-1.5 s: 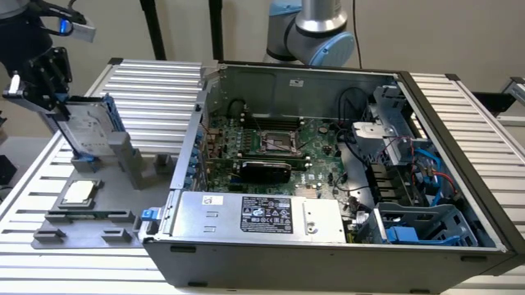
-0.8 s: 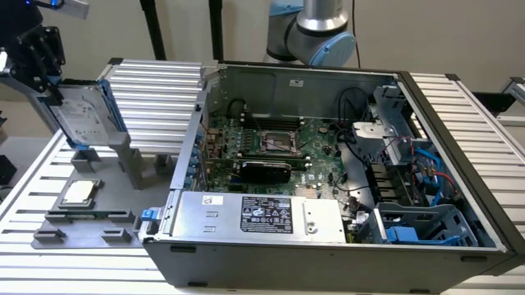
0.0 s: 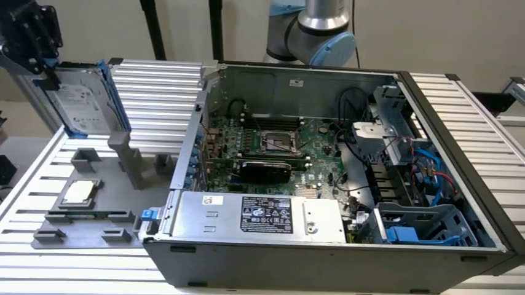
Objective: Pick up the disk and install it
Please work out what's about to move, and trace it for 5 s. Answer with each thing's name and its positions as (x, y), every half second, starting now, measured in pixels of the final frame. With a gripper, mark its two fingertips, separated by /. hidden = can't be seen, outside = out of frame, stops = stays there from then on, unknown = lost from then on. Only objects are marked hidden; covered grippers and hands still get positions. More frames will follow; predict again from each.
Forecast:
hard disk in blue caddy: (83, 100) (89, 92) (96, 84) (103, 76) (111, 69) (122, 60) (133, 54) (145, 51) (160, 52) (175, 54) (191, 56)
gripper: (58, 86)/(58, 86) (59, 75)/(59, 75) (63, 66)/(63, 66) (73, 59)/(73, 59) (85, 51)/(85, 51) (95, 40)/(95, 40) (106, 31)/(106, 31) (120, 27)/(120, 27) (136, 29)/(136, 29) (151, 32)/(151, 32) (166, 35)/(166, 35)

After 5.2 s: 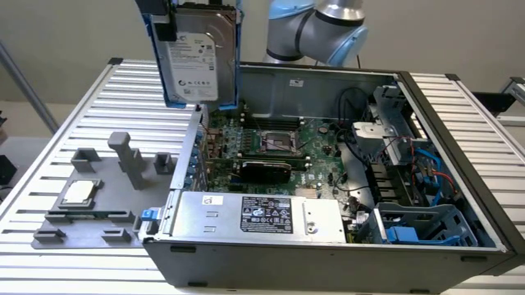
hard disk in blue caddy: (197, 57) (212, 61) (226, 65) (241, 69) (255, 73) (271, 78) (288, 82) (304, 87) (320, 92) (338, 99) (355, 104)
gripper: (172, 36)/(172, 36) (187, 40)/(187, 40) (202, 44)/(202, 44) (217, 48)/(217, 48) (232, 52)/(232, 52) (247, 57)/(247, 57) (262, 62)/(262, 62) (278, 67)/(278, 67) (295, 72)/(295, 72) (313, 78)/(313, 78) (331, 85)/(331, 85)

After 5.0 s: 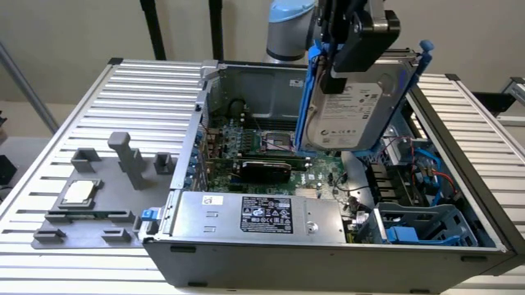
hard disk in blue caddy: (355, 104) (373, 110) (389, 117) (401, 128) (414, 138) (426, 149) (437, 158) (442, 163) (447, 167) (451, 172) (456, 176)
gripper: (331, 85)/(331, 85) (349, 92)/(349, 92) (366, 100)/(366, 100) (381, 109)/(381, 109) (393, 121)/(393, 121) (407, 133)/(407, 133) (428, 143)/(428, 143) (443, 150)/(443, 150) (448, 156)/(448, 156) (455, 158)/(455, 158) (456, 158)/(456, 158)

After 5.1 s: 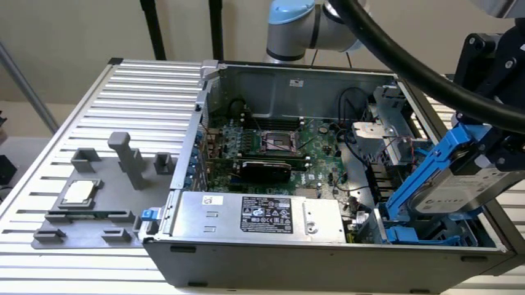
hard disk in blue caddy: (456, 176) (456, 176) (456, 176) (455, 177) (454, 178) (454, 179) (453, 179) (452, 180) (450, 183) stops
gripper: (456, 158)/(456, 158) (456, 158)/(456, 158) (456, 158)/(456, 158) (455, 159)/(455, 159) (451, 161)/(451, 161) (450, 161)/(450, 161) (451, 161)/(451, 161) (451, 162)/(451, 162) (449, 164)/(449, 164) stops

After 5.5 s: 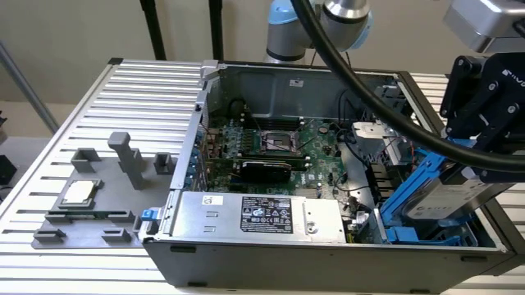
hard disk in blue caddy: (448, 187) (446, 188) (443, 190) (441, 192) (438, 194) (436, 198) (434, 201) (432, 204) (431, 206) (429, 209) (427, 211)
gripper: (446, 169)/(446, 169) (442, 171)/(442, 171) (438, 172)/(438, 172) (434, 173)/(434, 173) (431, 176)/(431, 176) (428, 180)/(428, 180) (424, 184)/(424, 184) (421, 188)/(421, 188) (418, 191)/(418, 191) (415, 193)/(415, 193) (411, 195)/(411, 195)

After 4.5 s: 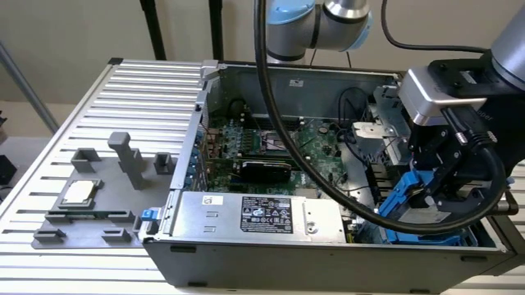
hard disk in blue caddy: (429, 209) (427, 211) (426, 212) (425, 213) (424, 214) (421, 219) (415, 228) (413, 231) stops
gripper: (415, 193)/(415, 193) (411, 195)/(411, 195) (409, 197)/(409, 197) (407, 199)/(407, 199) (405, 199)/(405, 199) (405, 200)/(405, 200) (396, 167)/(427, 228) stops

